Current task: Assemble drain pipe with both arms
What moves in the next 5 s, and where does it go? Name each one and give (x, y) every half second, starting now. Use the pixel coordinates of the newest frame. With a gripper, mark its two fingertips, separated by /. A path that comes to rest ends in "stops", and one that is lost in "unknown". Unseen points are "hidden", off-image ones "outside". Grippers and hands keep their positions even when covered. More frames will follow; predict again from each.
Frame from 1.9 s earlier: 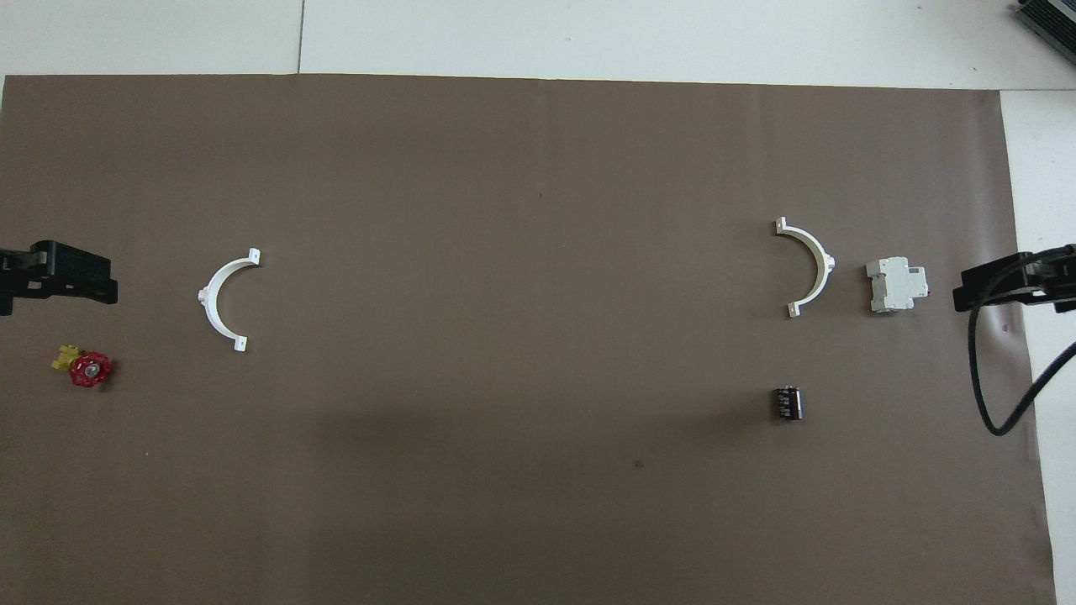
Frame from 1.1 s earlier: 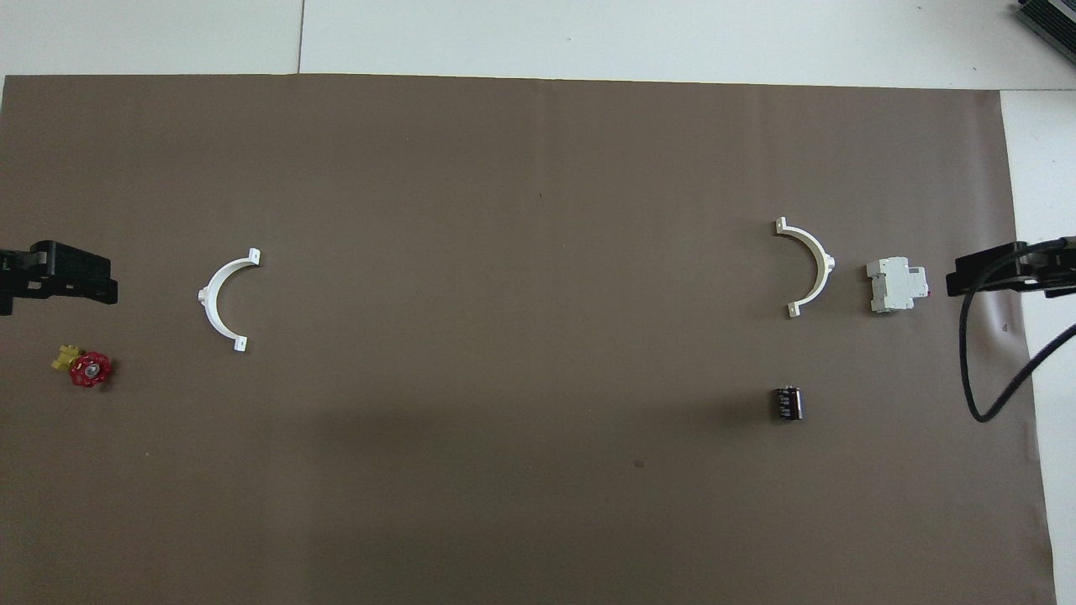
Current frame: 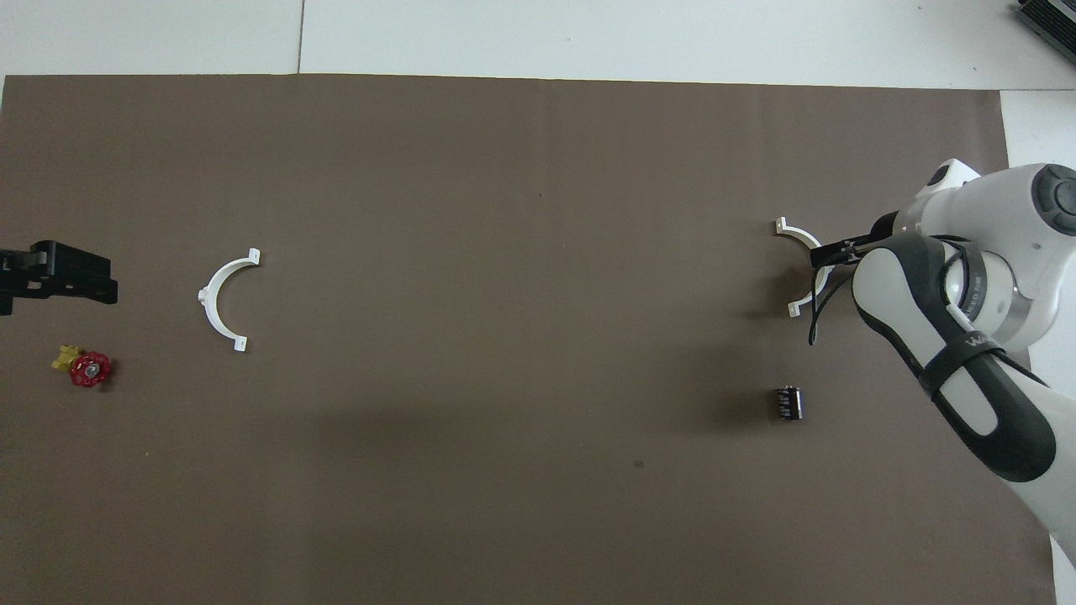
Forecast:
white half-ring pipe clamp: (807, 267) (807, 267) (807, 267) (798, 264) (730, 264) (615, 279) (544, 306) (533, 318) stops
robot's left gripper: (100, 290)/outside (100, 289)/outside (100, 289)/outside (100, 289)/outside (100, 289)/outside (100, 289)/outside (100, 287)/outside (114, 273)/(22, 287) (130, 261)/(47, 275) (184, 259)/(115, 273) (209, 283)/(149, 304)
robot's right gripper: (871, 247)/(816, 257) (851, 242)/(798, 253) (848, 250)/(800, 259) (825, 252)/(813, 255) (782, 237)/(770, 241) (627, 268)/(614, 271) (561, 295)/(549, 299) (558, 303)/(546, 306) (559, 307)/(547, 310) (554, 311)/(541, 314) (575, 297)/(521, 308)

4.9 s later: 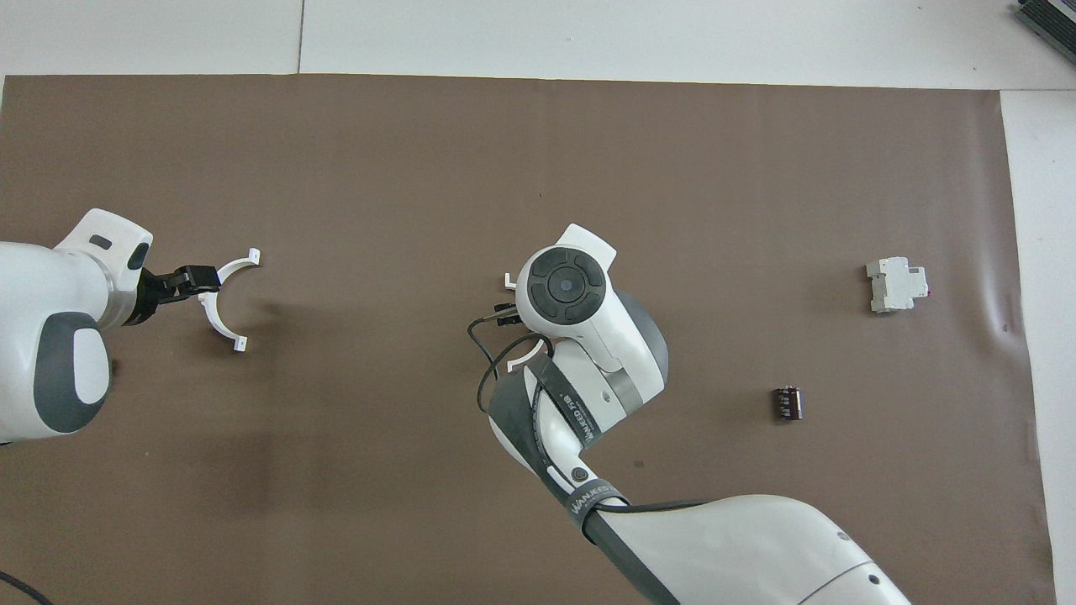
white half-ring pipe clamp: (229, 299) (229, 299) (229, 299) (229, 299) (234, 296) (241, 300) (328, 294) (424, 289) (451, 302) (470, 311) (478, 319)
robot's left gripper: (204, 280)/(144, 301) (222, 296)/(167, 322) (226, 301)/(171, 327) (226, 305)/(200, 319) (221, 311)/(214, 314) (229, 305)/(225, 307) (305, 274)/(301, 277) (418, 312)/(415, 316) (455, 329)/(452, 332) (469, 333)/(466, 336) (472, 341)/(469, 344)
robot's right gripper: (570, 302)/(521, 313) (703, 244)/(635, 241) (871, 265)/(799, 245) (995, 296)/(919, 278) (1058, 302)/(967, 297) outside/(985, 306) outside/(991, 316) outside/(986, 302) outside/(982, 282) stops

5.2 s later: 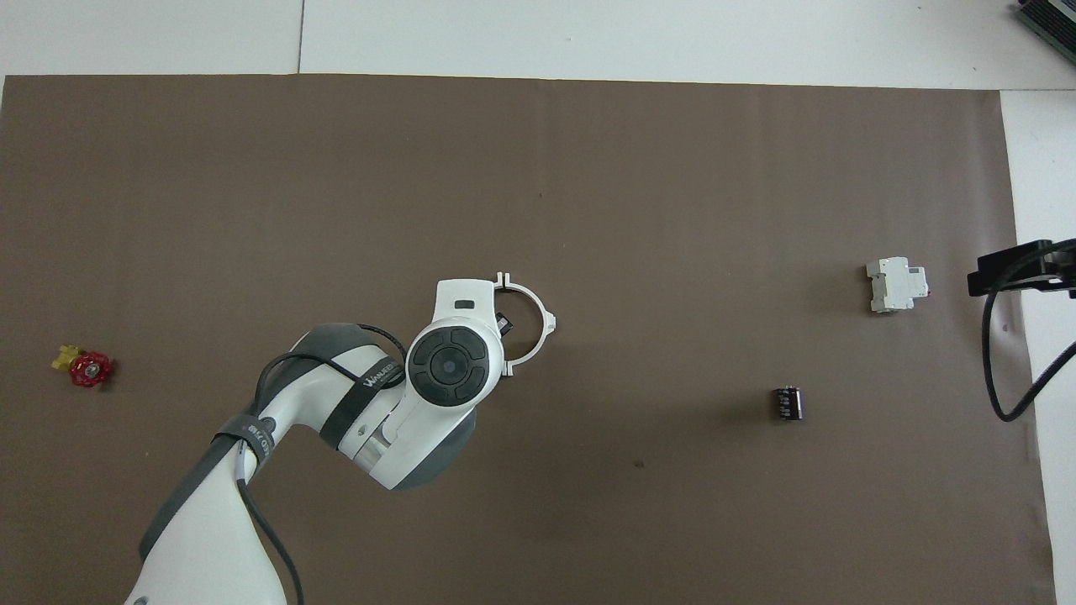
robot's left gripper: (475, 343)/(471, 346) (476, 344)/(473, 347) (476, 344)/(473, 347) (487, 333)/(462, 359) (495, 325)/(453, 367) (483, 320)/(437, 362) (394, 316)/(329, 358) (184, 349)/(80, 389) (1, 372)/outside (41, 347)/outside (89, 340)/outside

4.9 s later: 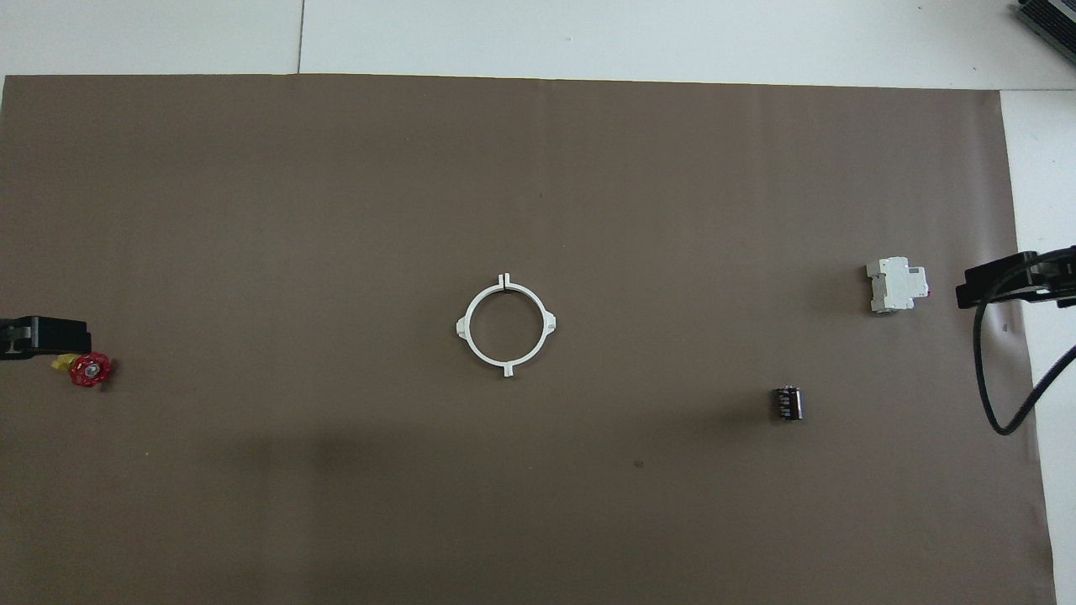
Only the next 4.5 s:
robot's left gripper: (86, 340)/outside (53, 312)/outside (45, 305)/outside (51, 295)/outside (66, 282)/outside (115, 277)/(14, 282) (118, 277)/(17, 282) (122, 272)/(22, 277) (142, 269)/(48, 275) (146, 265)/(52, 271)

